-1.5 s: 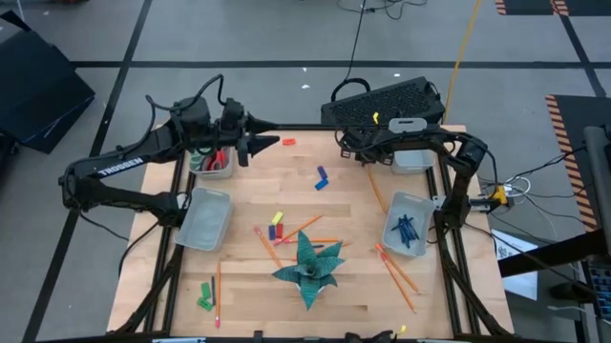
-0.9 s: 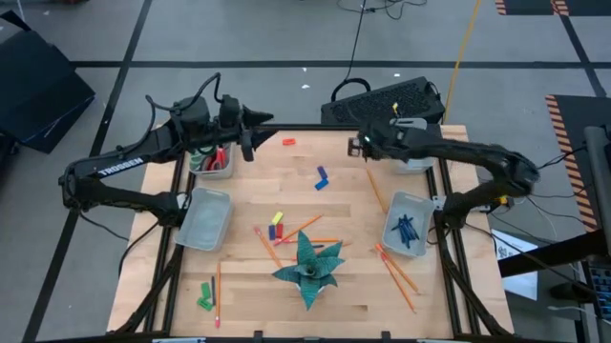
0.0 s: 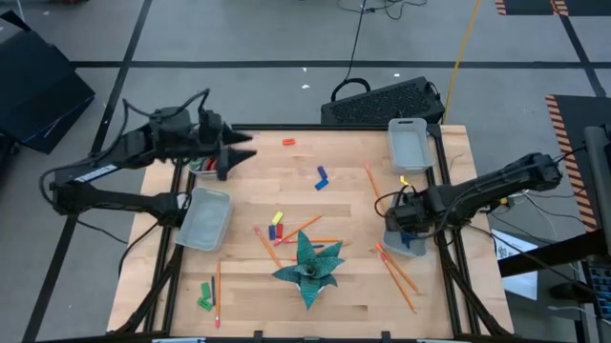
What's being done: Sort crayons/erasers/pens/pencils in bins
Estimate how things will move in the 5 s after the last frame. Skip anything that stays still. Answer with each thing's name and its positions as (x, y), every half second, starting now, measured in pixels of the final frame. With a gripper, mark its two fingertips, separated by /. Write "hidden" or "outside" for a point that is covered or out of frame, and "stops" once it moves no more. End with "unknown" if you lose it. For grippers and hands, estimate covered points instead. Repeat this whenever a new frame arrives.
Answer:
orange pencil: (218, 293) (218, 293) (218, 293) (218, 293) (219, 304) (223, 321) stops
robot's left gripper: (253, 139)/(256, 153) (231, 199)/(237, 209) (218, 254)/(232, 258) (205, 279)/(220, 284) (203, 281)/(216, 284) (208, 281)/(216, 283) (218, 276)/(221, 277) (223, 275)/(225, 275) (215, 291)/(224, 295) (217, 290)/(224, 292) (224, 288)/(225, 289)
robot's right gripper: (407, 229)/(410, 229) (392, 201)/(400, 200) (361, 166)/(367, 160) stops

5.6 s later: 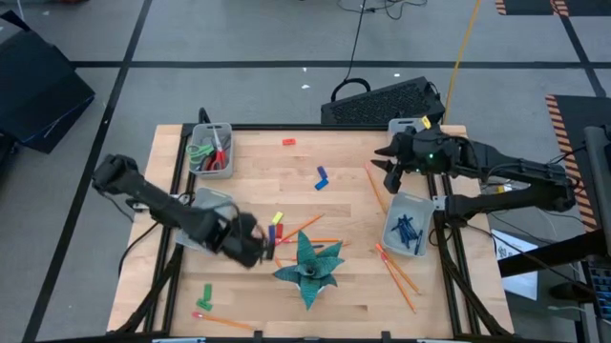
blue pen: (264, 250) (306, 175) (327, 156) (327, 156) (328, 155) (329, 154) (359, 173) hidden hidden (390, 235) (390, 235)
robot's left gripper: (263, 247)/(264, 247) (308, 175)/(309, 175) (329, 156)/(329, 157) (328, 159)/(328, 160) (328, 154)/(328, 155) (326, 153)/(326, 156) (255, 120)/(259, 134) (245, 142)/(249, 153) (251, 150)/(253, 162) stops
robot's right gripper: (371, 160)/(374, 152) (361, 181)/(363, 174) (322, 165)/(323, 157) (328, 174)/(328, 165) (321, 168)/(321, 160) (320, 165)/(320, 164) (353, 179)/(353, 178) (404, 228)/(405, 228) (406, 240)/(413, 239) (355, 229)/(358, 226) (325, 249)/(325, 244)

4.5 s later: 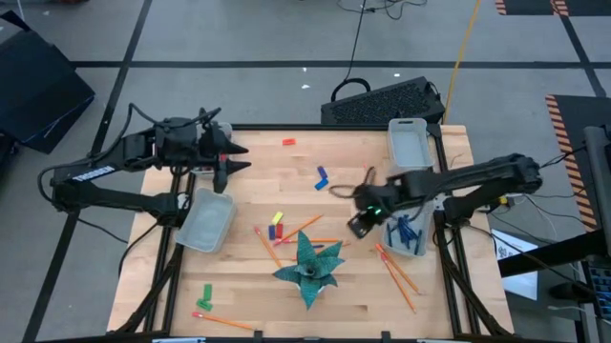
robot's left gripper: (249, 150)/(251, 162) (249, 152)/(252, 164) (248, 153)/(251, 164) (243, 154)/(246, 165) (251, 178)/(255, 187) (264, 173)/(267, 182) (265, 173)/(268, 182) (265, 172)/(268, 182) (265, 172)/(268, 182) (265, 172)/(268, 182) (266, 171)/(269, 177)
robot's right gripper: (355, 229)/(358, 226) (325, 249)/(325, 244) (315, 272)/(314, 268) (326, 249)/(324, 240) (325, 241)/(323, 233) (315, 249)/(313, 243) (312, 249)/(310, 243) (319, 248)/(318, 244) (322, 246)/(322, 245) (326, 241)/(326, 239) (391, 218)/(391, 217)

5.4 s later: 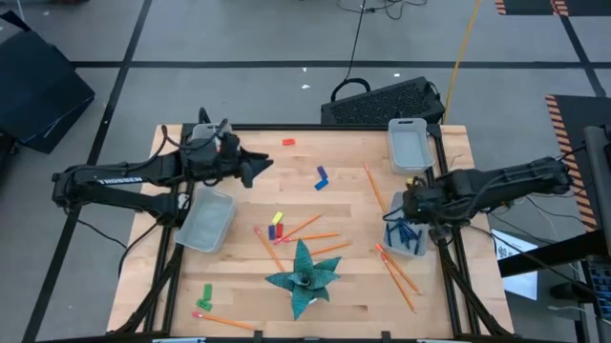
orange pencil: (375, 188) (375, 188) (375, 188) (375, 188) (376, 188) (378, 188) (370, 172) (382, 161) (400, 151) (409, 148) (409, 150)
robot's left gripper: (269, 156)/(274, 161) (276, 148)/(277, 155) (255, 145)/(252, 155) (260, 166)/(259, 177) (255, 186)/(254, 197) (254, 181)/(254, 192) (251, 182)/(251, 194) (253, 174)/(255, 186) (254, 173)/(256, 183) stops
robot's right gripper: (416, 217)/(416, 216) (414, 216)/(413, 214) (393, 202)/(393, 191) (370, 183)/(378, 179) (370, 195)/(379, 192) (373, 196)/(376, 196) (364, 185)/(365, 185) (402, 145)/(403, 145) (404, 146)/(406, 147) (400, 138)/(406, 141) (358, 202)/(363, 200)

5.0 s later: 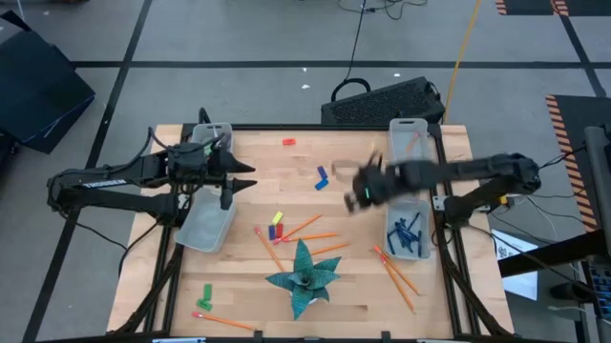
orange pencil: (398, 283) hidden hidden (398, 283) (398, 283) (398, 283) (394, 284) (378, 276) (354, 237) hidden hidden
robot's left gripper: (256, 170)/(257, 181) (258, 161)/(260, 171) stops
robot's right gripper: (358, 202)/(363, 200) (383, 295)/(387, 291) (411, 334)/(416, 331) (401, 319)/(406, 316) (405, 306)/(411, 302) (406, 307)/(411, 304) (407, 306)/(409, 305) (387, 308)/(388, 308) (362, 242)/(363, 242) (384, 161)/(385, 161) (387, 159)/(388, 159)

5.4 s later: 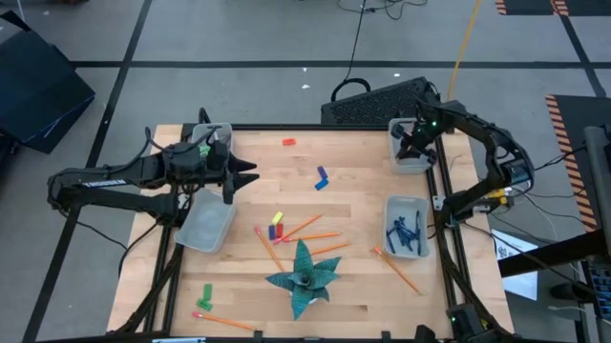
orange pencil: (397, 271) (397, 271) (397, 271) (397, 271) (397, 271) (397, 271) (397, 271) (397, 271) (397, 272) (388, 270) (374, 264)
robot's left gripper: (257, 166)/(260, 175) (258, 165)/(260, 175) (258, 148)/(260, 159) (257, 143)/(260, 153) (262, 146)/(265, 156) (267, 149)/(270, 158) stops
robot's right gripper: (397, 158)/(399, 159) (405, 145)/(410, 148) (357, 191)/(361, 191) (365, 292)/(370, 290) (406, 292)/(412, 288) (410, 285)/(416, 281) (411, 291)/(417, 287) (414, 295)/(419, 290) (408, 292)/(411, 288) (410, 291)/(410, 290) (380, 273)/(381, 273)

